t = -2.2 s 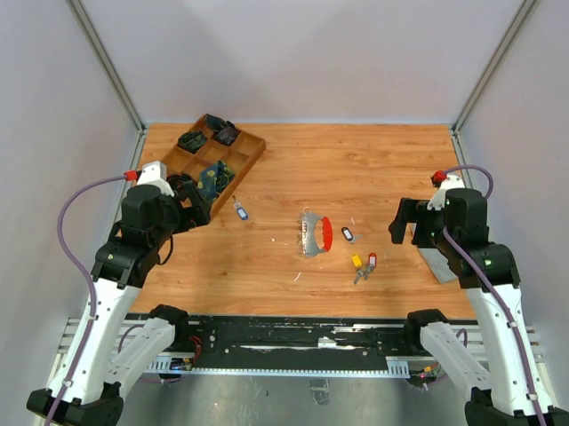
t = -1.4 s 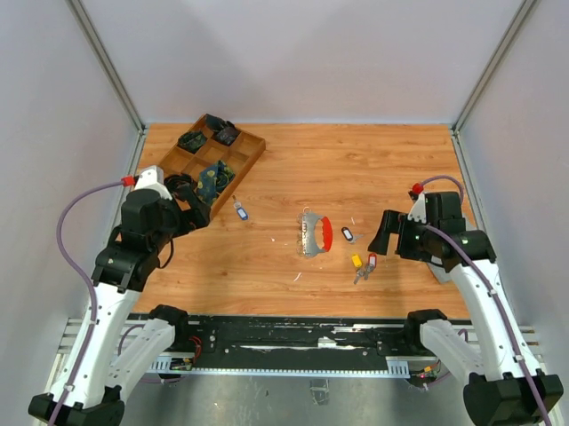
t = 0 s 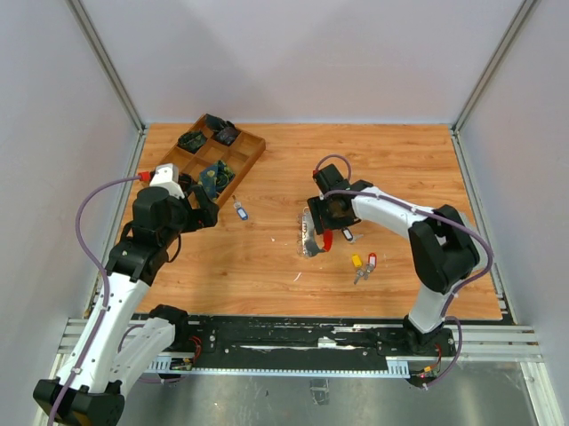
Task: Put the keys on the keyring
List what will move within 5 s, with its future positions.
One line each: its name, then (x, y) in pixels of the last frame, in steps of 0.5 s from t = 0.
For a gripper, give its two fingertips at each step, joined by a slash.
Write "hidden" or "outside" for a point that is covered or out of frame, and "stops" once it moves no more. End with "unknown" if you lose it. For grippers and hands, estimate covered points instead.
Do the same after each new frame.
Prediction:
metal keyring holder with red handle: (316, 234) (314, 235) (313, 236) (314, 244) (311, 253) (309, 257) stops
robot's left gripper: (187, 210)/(217, 205) (188, 211)/(217, 206) (187, 211)/(216, 205) (198, 209)/(226, 205) (230, 210)/(253, 211) (257, 214)/(279, 218) (243, 216)/(268, 219) (242, 220)/(266, 221) (235, 218)/(261, 219) (232, 220)/(259, 218) (254, 227)/(275, 227)
robot's right gripper: (320, 232)/(338, 228) (320, 238)/(335, 233) (322, 237)/(329, 235) (327, 245)/(333, 242) (321, 239)/(327, 235) (319, 238)/(327, 232) (325, 257)/(336, 252) (324, 261)/(335, 255) (322, 262)/(330, 258) (324, 261)/(329, 259) (328, 261)/(332, 258)

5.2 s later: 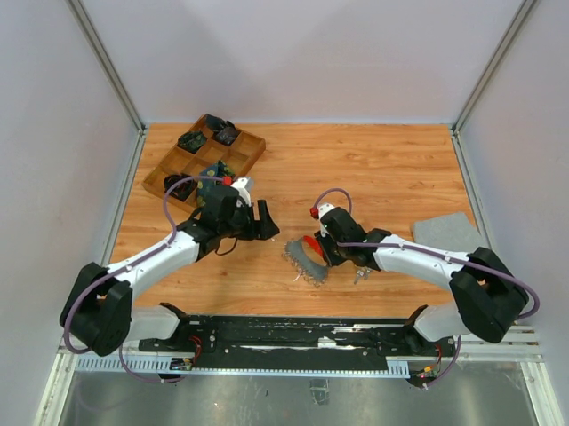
robot's left gripper: (260, 230)/(279, 230) (270, 232)/(289, 233) (269, 241)/(285, 243) (265, 240)/(282, 242) (263, 241)/(280, 243) (262, 237)/(279, 239) stops
robot's right gripper: (326, 257)/(330, 254) (325, 254)/(328, 252) (325, 267)/(335, 265) (325, 280)/(331, 279) (322, 276)/(325, 276) (323, 275)/(323, 274) (323, 272)/(324, 272) (323, 270)/(326, 268) (317, 274)/(324, 268) (317, 275)/(320, 271) (319, 270)/(319, 270)

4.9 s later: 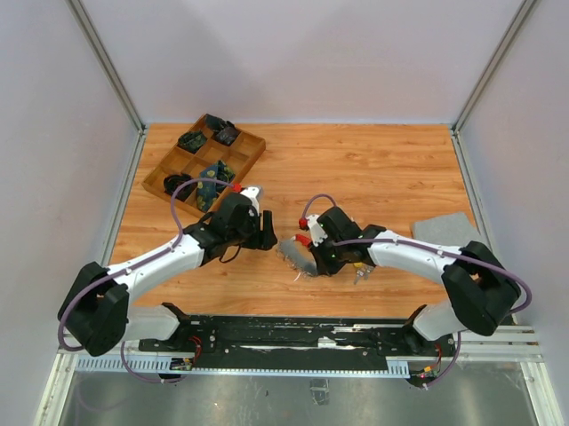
metal keyring holder with red handle: (300, 254) (301, 254) (310, 247) (313, 246) (319, 254) (308, 244) (314, 243) (324, 243) (324, 236) (325, 241) (325, 242)
robot's left gripper: (258, 237)/(276, 240) (256, 221)/(274, 223) (256, 204)/(275, 212) (269, 199)/(283, 212) (278, 192)/(283, 215) (289, 199)/(292, 221) (287, 200)/(289, 220) (307, 207)/(310, 227) (314, 202)/(317, 217) (321, 203)/(324, 215) (324, 206)/(327, 216)
robot's right gripper: (319, 272)/(319, 272) (316, 251)/(316, 250) (318, 240)/(319, 240) (321, 227)/(321, 227) (318, 225)/(318, 224) (313, 215)/(313, 214) (321, 217)/(321, 216) (327, 220)/(327, 219) (331, 213)/(331, 212) (328, 213)/(328, 213) (327, 216)/(327, 215)

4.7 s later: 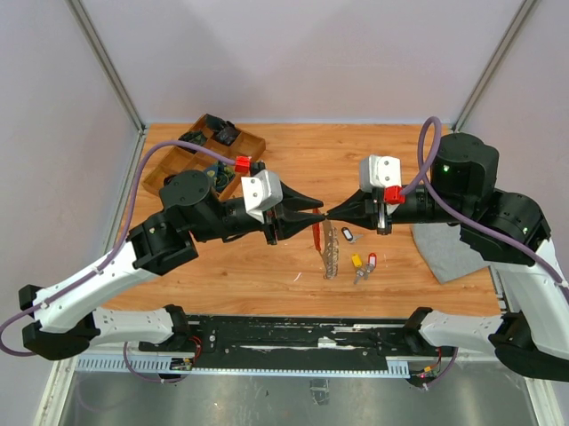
metal keyring holder with red handle: (326, 244) (325, 241) (325, 231) (318, 242) (310, 259) (315, 251) (320, 249) (325, 246) (334, 243) (334, 232) (336, 240)
robot's left gripper: (323, 205)/(326, 215) (325, 207)/(328, 217) (327, 213)/(328, 216) (322, 223)/(322, 223) (313, 227)/(313, 227) (317, 227)/(317, 227) (317, 228)/(317, 228) (313, 220)/(314, 226) (315, 204)/(318, 216) (319, 204)/(327, 233) (320, 207)/(328, 227)
robot's right gripper: (326, 215)/(326, 215) (328, 215)/(328, 215) (327, 215)/(327, 215) (331, 226)/(331, 211) (329, 232)/(329, 215) (322, 230)/(322, 218) (317, 226)/(317, 225) (326, 221)/(326, 220) (332, 224)/(332, 223) (335, 216)/(335, 216) (336, 223)/(336, 222)

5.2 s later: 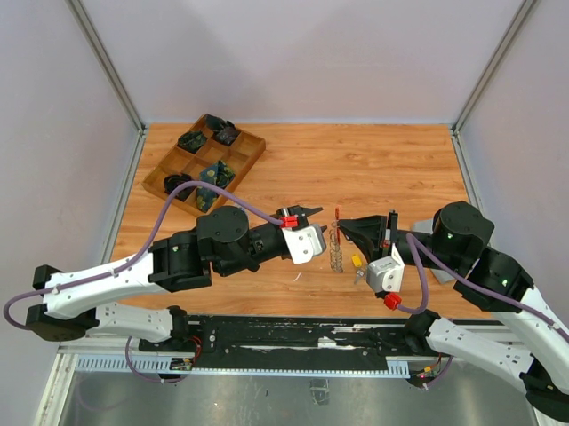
metal keyring holder with red handle: (336, 243) (335, 244) (335, 244) (333, 242) (331, 237) (330, 234) (328, 235) (326, 236) (321, 234) (302, 227) (286, 226)
robot's left gripper: (323, 209)/(328, 225) (328, 215)/(332, 226) (329, 216)/(333, 227) (329, 214)/(334, 230) (333, 218)/(335, 225) (334, 217)/(336, 223) (335, 220)/(335, 220) (332, 223)/(332, 223) (320, 216)/(320, 216) (299, 210)/(299, 210) (290, 217)/(290, 217)
robot's right gripper: (336, 224)/(336, 223) (335, 224)/(335, 224) (335, 224)/(335, 223) (334, 221)/(334, 220) (334, 221)/(334, 221) (334, 222)/(334, 222) (333, 222)/(333, 221) (347, 230)/(350, 217) (361, 214)/(372, 195) (362, 222)/(378, 214) (363, 259)/(376, 259)

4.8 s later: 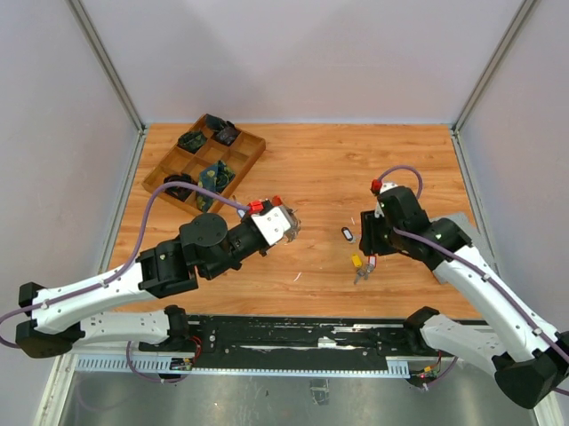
metal keyring holder with red handle: (287, 221) (285, 232) (292, 246) (293, 241) (293, 244) (293, 244) (292, 245) (292, 241) (293, 234) (295, 230) (300, 237)
key with red tag: (370, 265) (370, 265) (370, 265) (370, 265) (370, 265) (370, 265) (371, 265) (369, 256) (360, 236) (339, 244) (328, 247)
robot's right gripper: (362, 245)/(376, 243) (367, 263)/(377, 264) (366, 266)/(374, 266) (367, 273)/(374, 272) (367, 270)/(373, 269) (368, 268)/(373, 267) (371, 267)/(372, 267) (372, 256)/(373, 256) (363, 233)/(363, 233) (349, 240)/(349, 239) (340, 241)/(340, 241)

